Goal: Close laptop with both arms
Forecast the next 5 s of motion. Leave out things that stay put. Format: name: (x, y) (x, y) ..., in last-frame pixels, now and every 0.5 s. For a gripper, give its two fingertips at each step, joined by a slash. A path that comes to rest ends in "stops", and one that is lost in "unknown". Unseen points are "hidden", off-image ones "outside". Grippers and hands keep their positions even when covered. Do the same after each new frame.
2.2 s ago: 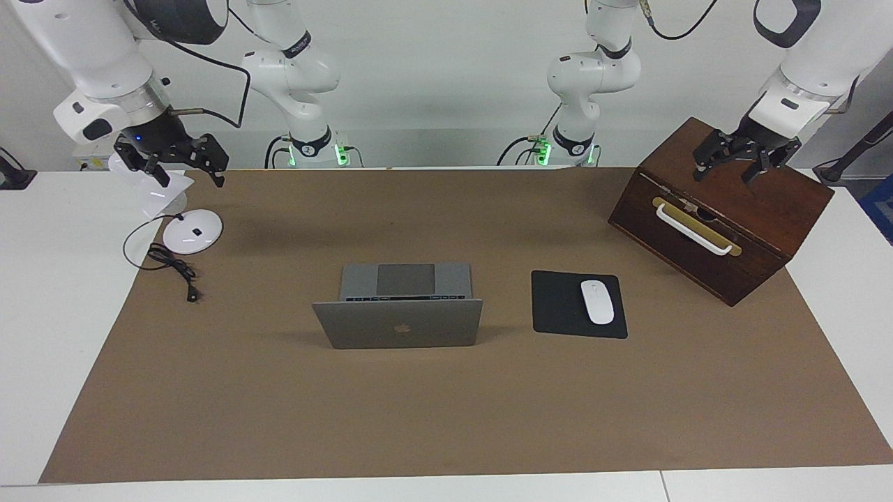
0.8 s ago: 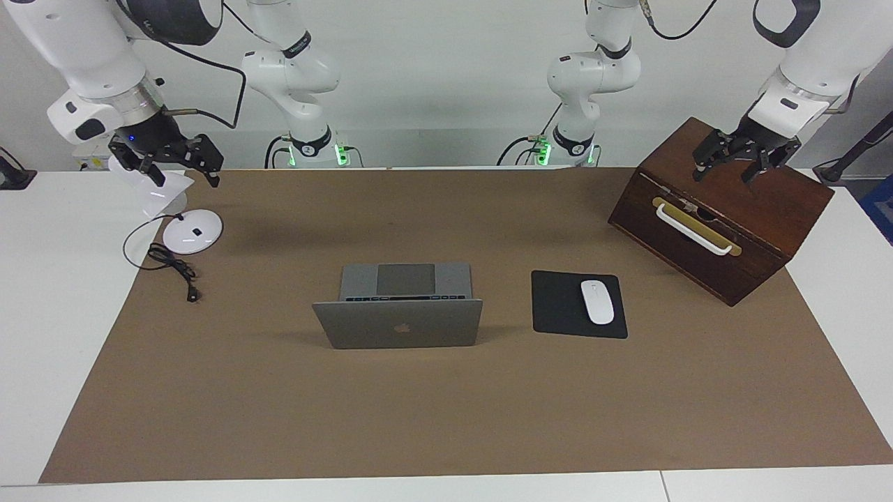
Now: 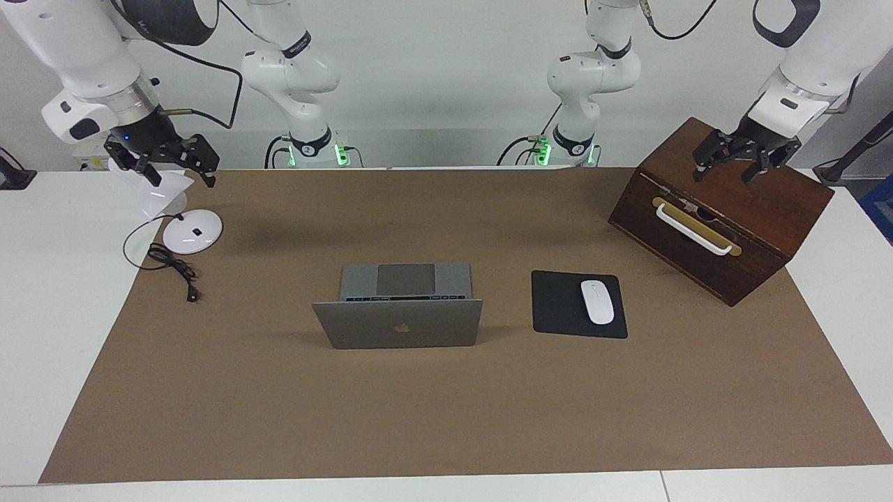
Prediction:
robot's left gripper: (700, 177)/(745, 178) (713, 184)/(727, 184) (719, 185)/(719, 185) (722, 198)/(723, 198) (715, 221)/(716, 221) (687, 252)/(687, 252) (623, 265)/(624, 265) (561, 250)/(561, 250) (512, 240)/(512, 240) (484, 249)/(484, 249) (474, 256)/(474, 256)
robot's right gripper: (160, 183)/(210, 184) (155, 187)/(206, 188) (145, 201)/(197, 202) (137, 233)/(169, 234) (141, 284)/(142, 284) (145, 364)/(146, 364) (161, 422)/(162, 422) (246, 425)/(247, 425) (283, 415)/(284, 415) (304, 407)/(305, 407) (353, 390)/(354, 390)

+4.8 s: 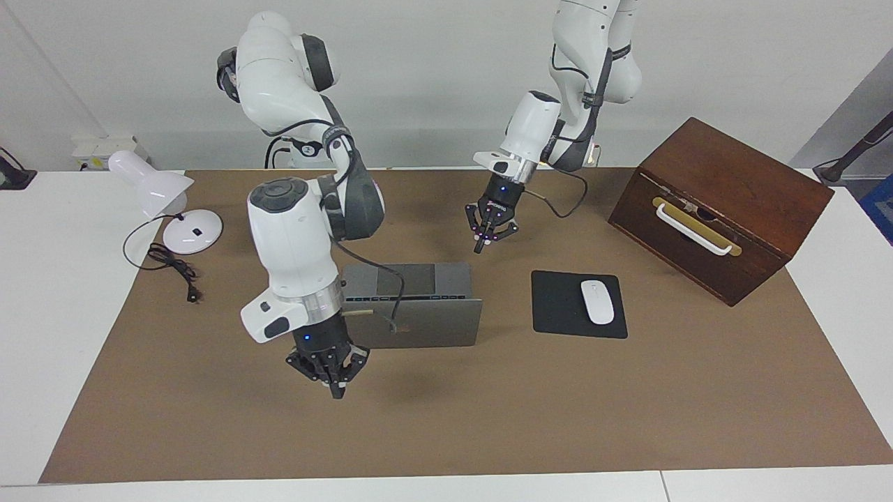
robot's left gripper: (478, 253)/(478, 253) (470, 264)/(471, 264) (465, 268)/(465, 268) (463, 271)/(464, 271) (458, 270)/(458, 271) (458, 270)/(458, 271) (459, 272)/(459, 272) (464, 275)/(464, 275) stops
robot's right gripper: (337, 395)/(337, 395) (367, 382)/(368, 382) (372, 379)/(372, 379) (369, 369)/(369, 369) (386, 345)/(386, 345) (392, 336)/(392, 336) (397, 305)/(397, 305) (397, 290)/(397, 290) stops

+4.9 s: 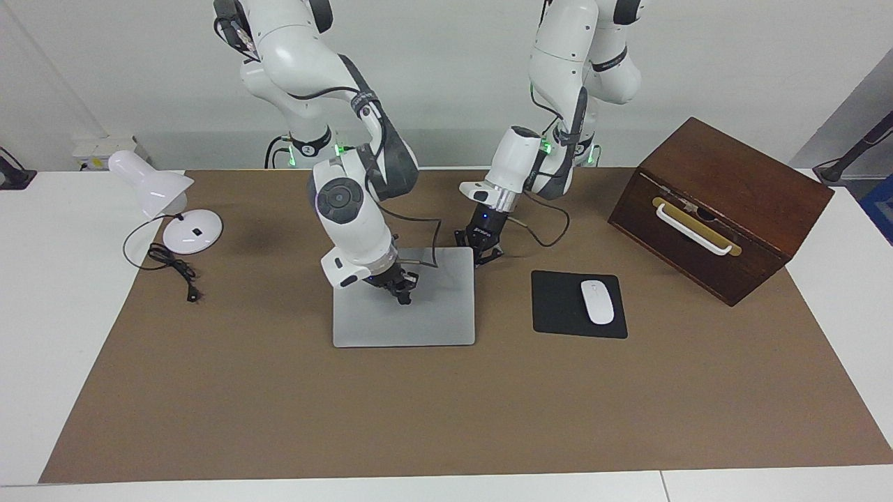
robot's left gripper: (466, 276)/(466, 276) (466, 276)/(466, 276) (466, 276)/(466, 276) (466, 276)/(466, 276) (466, 276)/(466, 276) (466, 276)/(466, 276) (466, 276)/(466, 276) (466, 276)/(466, 276) (468, 277)/(469, 277) (473, 268)/(474, 268) (477, 256)/(477, 256)
robot's right gripper: (396, 293)/(397, 294) (396, 295)/(396, 295) (396, 297)/(397, 297) (397, 298)/(397, 299) (401, 300)/(401, 300) (401, 300)/(401, 300) (394, 285)/(394, 285) (359, 262)/(359, 262) (239, 240)/(261, 239) (177, 216)/(229, 212) (181, 196)/(232, 194)

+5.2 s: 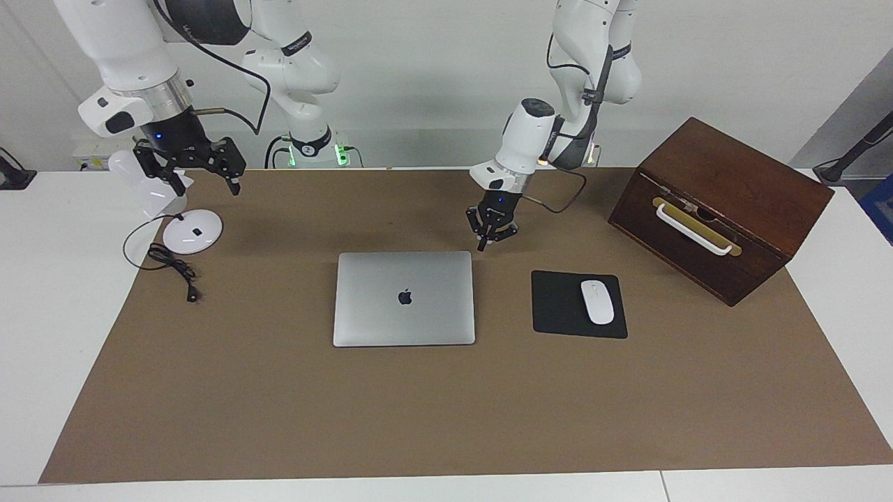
robot's left gripper: (481, 250)/(481, 250) (507, 236)/(507, 236) (556, 226)/(557, 226) (615, 215)/(615, 215) (671, 205)/(677, 206) (674, 197)/(716, 198) (692, 197)/(737, 196) (696, 200)/(741, 198) (687, 213)/(731, 212) stops
robot's right gripper: (184, 193)/(235, 192) (215, 192)/(267, 189) (211, 192)/(262, 190) stops

